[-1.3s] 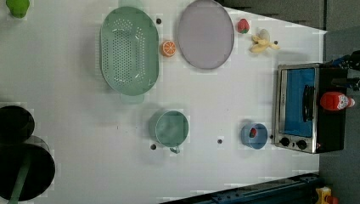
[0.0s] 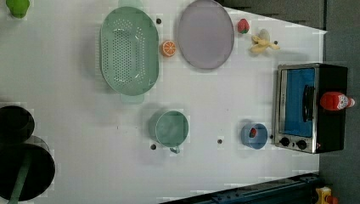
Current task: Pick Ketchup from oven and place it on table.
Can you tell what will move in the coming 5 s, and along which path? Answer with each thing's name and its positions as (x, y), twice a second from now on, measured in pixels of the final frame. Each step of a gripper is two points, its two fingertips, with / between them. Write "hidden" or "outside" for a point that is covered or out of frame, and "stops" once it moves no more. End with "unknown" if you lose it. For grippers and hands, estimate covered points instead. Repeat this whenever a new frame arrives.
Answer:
red ketchup bottle: (336, 101) (336, 101) (336, 101) (335, 103) (339, 105) (350, 96) (357, 80) (312, 71) (276, 82) (247, 98) (239, 103)
black robot gripper: outside outside (337, 86)/(340, 112) (337, 91)/(338, 114) (340, 94)/(340, 114) outside outside (287, 71)/(293, 75) (263, 84)/(269, 87) (234, 99)/(240, 102) (228, 103)/(234, 106)

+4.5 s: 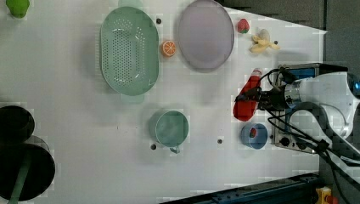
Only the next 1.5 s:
red ketchup bottle: (247, 97) (239, 103) (235, 105) (235, 105)
black robot gripper: (235, 99)/(241, 101) (228, 103)/(235, 105) (241, 97)/(254, 111) (320, 67)/(326, 93)

